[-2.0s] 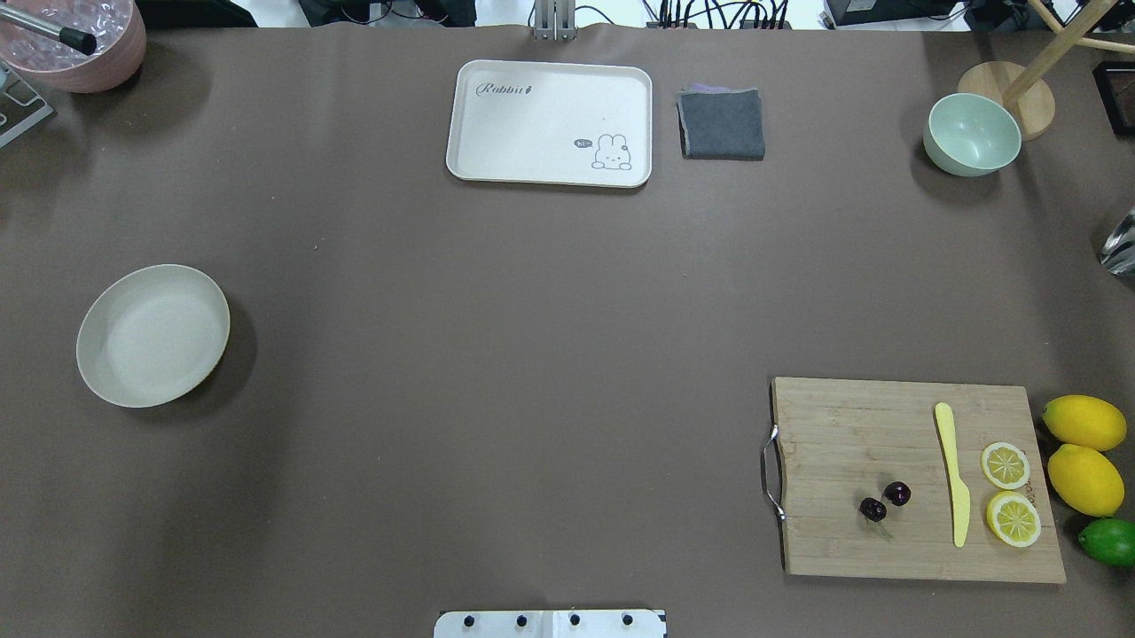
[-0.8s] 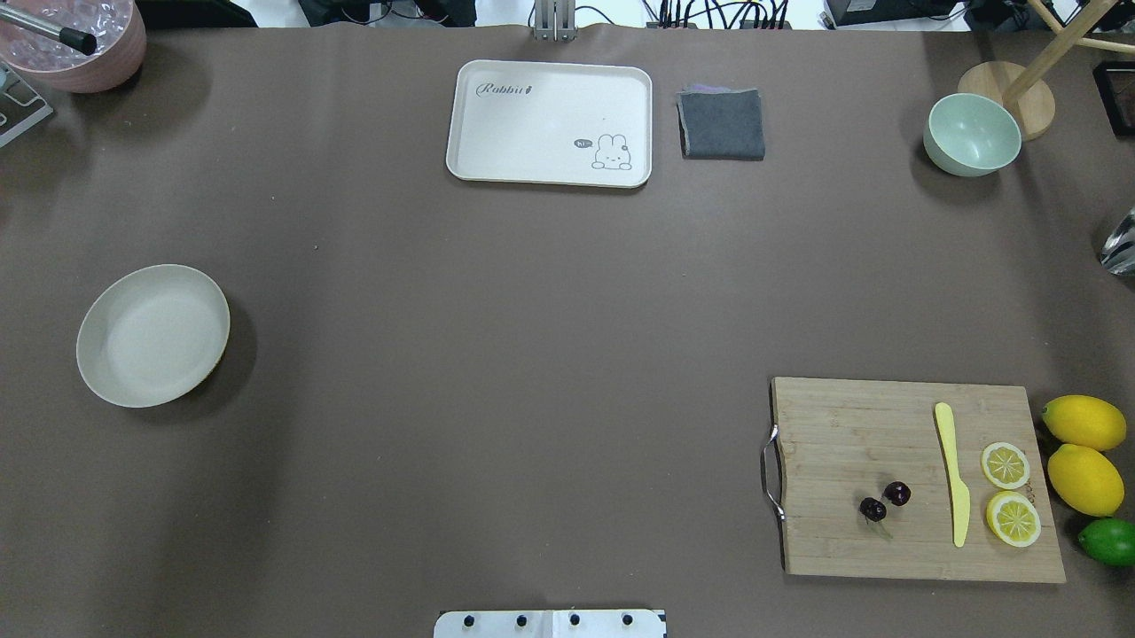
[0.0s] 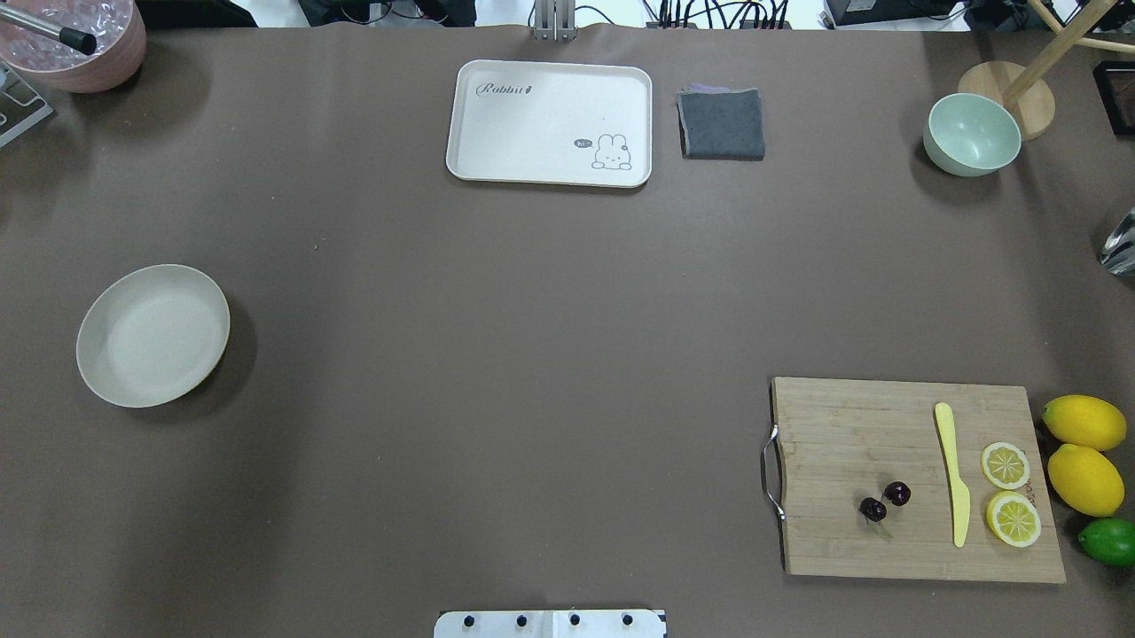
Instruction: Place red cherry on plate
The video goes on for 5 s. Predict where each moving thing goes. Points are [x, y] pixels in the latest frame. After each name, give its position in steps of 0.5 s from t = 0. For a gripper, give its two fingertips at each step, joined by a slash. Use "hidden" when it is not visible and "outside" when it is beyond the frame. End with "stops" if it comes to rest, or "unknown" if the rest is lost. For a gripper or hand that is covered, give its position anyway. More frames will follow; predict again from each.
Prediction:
round cream plate: [153, 335] [153, 335] [153, 335] [153, 335] [152, 335] [145, 344] [138, 353] [134, 360] [133, 362] [144, 331] [222, 308]
robot's left gripper: outside outside [14, 303]/[80, 301] [63, 326]/[128, 326] [51, 365]/[110, 366] [51, 374]/[101, 375] [69, 376]/[86, 376] [73, 371]/[77, 371] [57, 367]/[60, 367] [67, 351]/[69, 350] [161, 317]/[163, 316]

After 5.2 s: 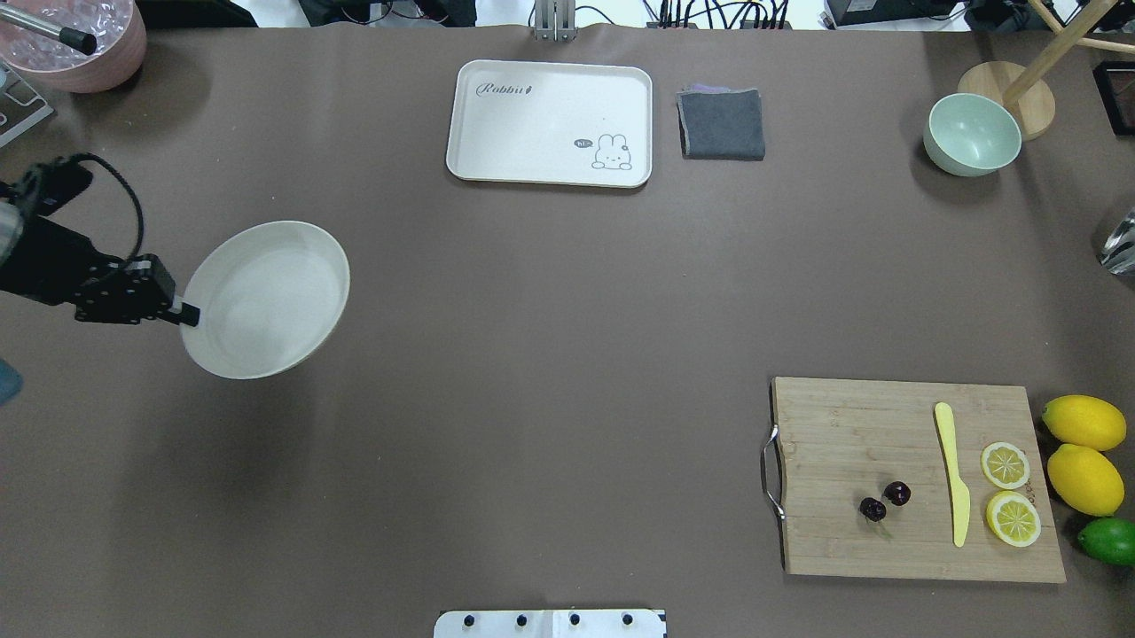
round cream plate: [266, 299] [347, 327] [428, 354] [508, 382] [539, 424] [546, 418] [548, 407] stops
robot's left gripper: [227, 325]/[229, 324] [341, 347]/[344, 346] [405, 361]/[409, 360] [444, 403]/[447, 403] [464, 438]/[468, 437] [471, 432]/[474, 431] [474, 415]/[477, 414] [455, 416]/[494, 406] [439, 398]/[504, 381] [381, 353]/[447, 330] [228, 302]/[294, 281]

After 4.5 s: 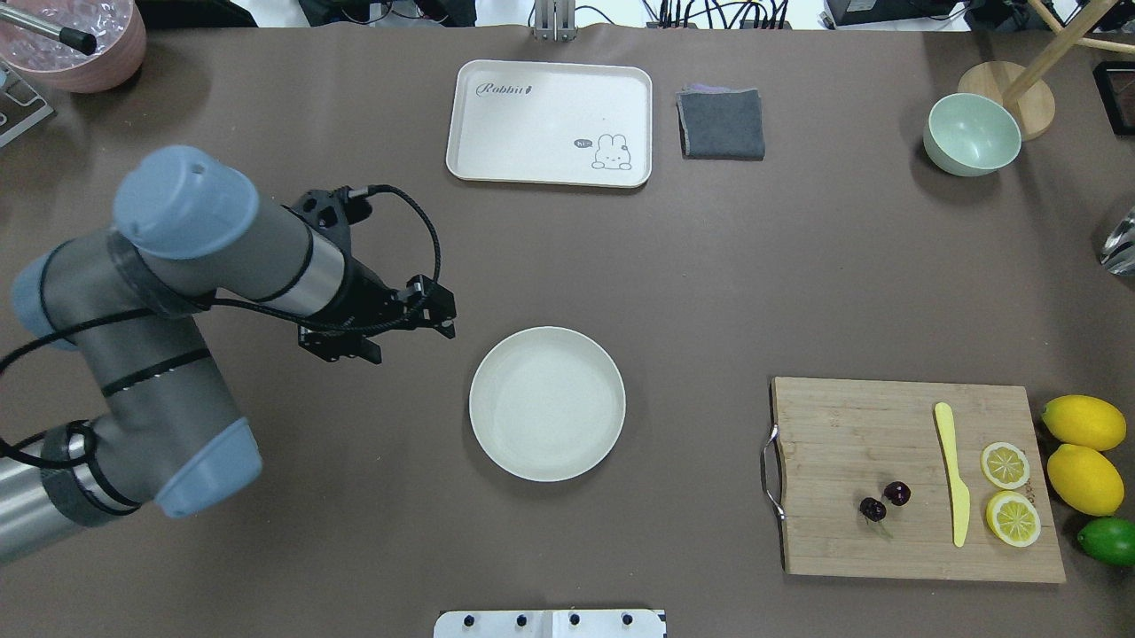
robot's left gripper: [380, 352]/[446, 330] [226, 302]/[292, 281] [82, 282]/[144, 264] outside/[33, 253] outside outside outside outside stops
robot's right gripper: outside outside outside outside outside outside outside outside outside [1107, 313]/outside [963, 366]/[1052, 379]

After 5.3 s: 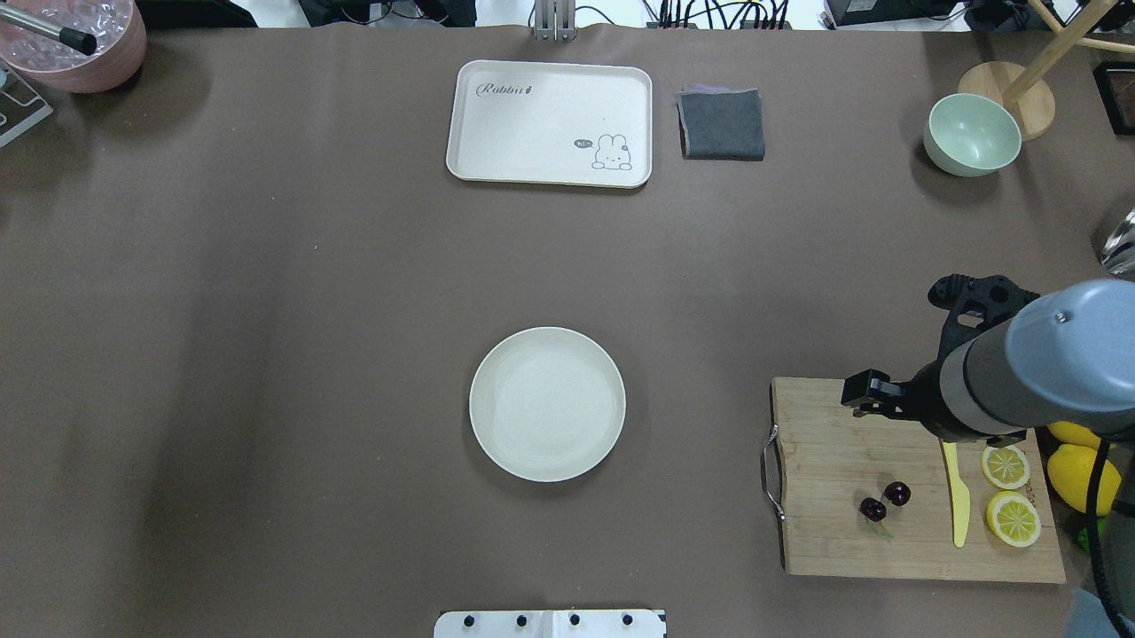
pair of dark red cherries: [885, 503] [885, 503] [885, 503] [885, 503] [886, 504] [889, 504] [894, 505] [914, 501] [938, 409] [919, 356] [793, 357]
robot's right gripper: [865, 407]/[948, 429] [856, 441]/[931, 476] [882, 458]/[948, 497] [865, 468]/[927, 507] [863, 482]/[905, 509] [872, 493]/[900, 510] [883, 502]/[897, 510] [912, 486]/[929, 496] [928, 398]/[947, 406] [864, 337]/[884, 342] [750, 343]/[768, 345]

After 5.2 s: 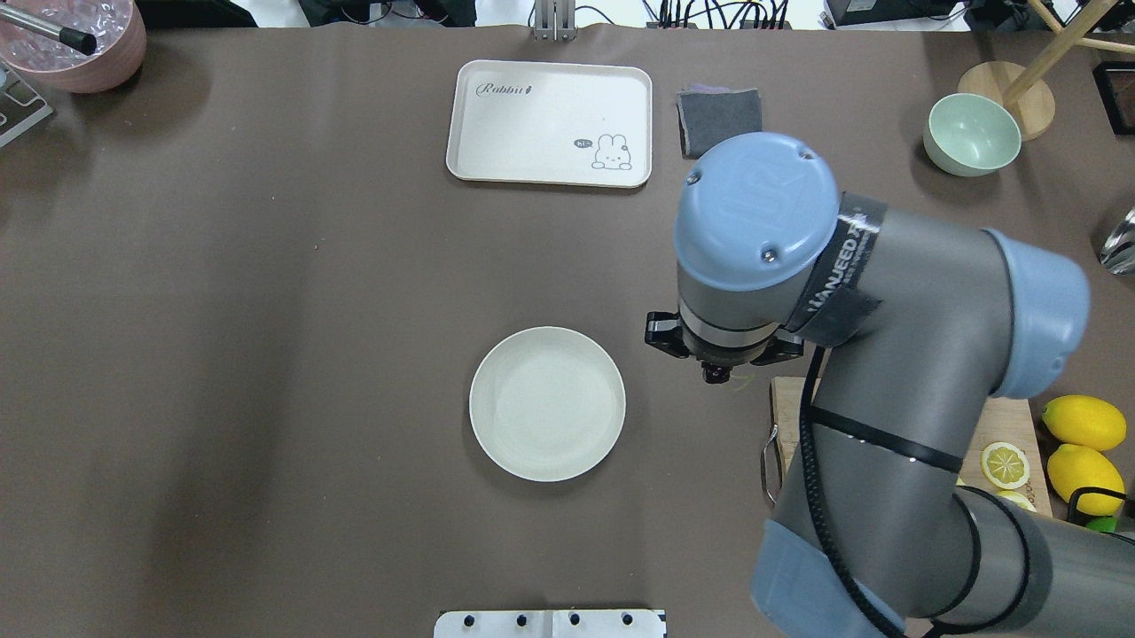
pair of dark red cherries: [724, 363] [642, 388] hidden hidden hidden hidden hidden [562, 409] stops
robot's right gripper: [711, 358]/[729, 360] [629, 384]/[645, 385] [574, 388]/[589, 389] [553, 397]/[567, 397] [551, 409]/[563, 409] [527, 409]/[585, 410] [527, 401]/[599, 403] [630, 351]/[713, 356] [825, 300]/[911, 298] [1037, 270]/[1129, 257] outside

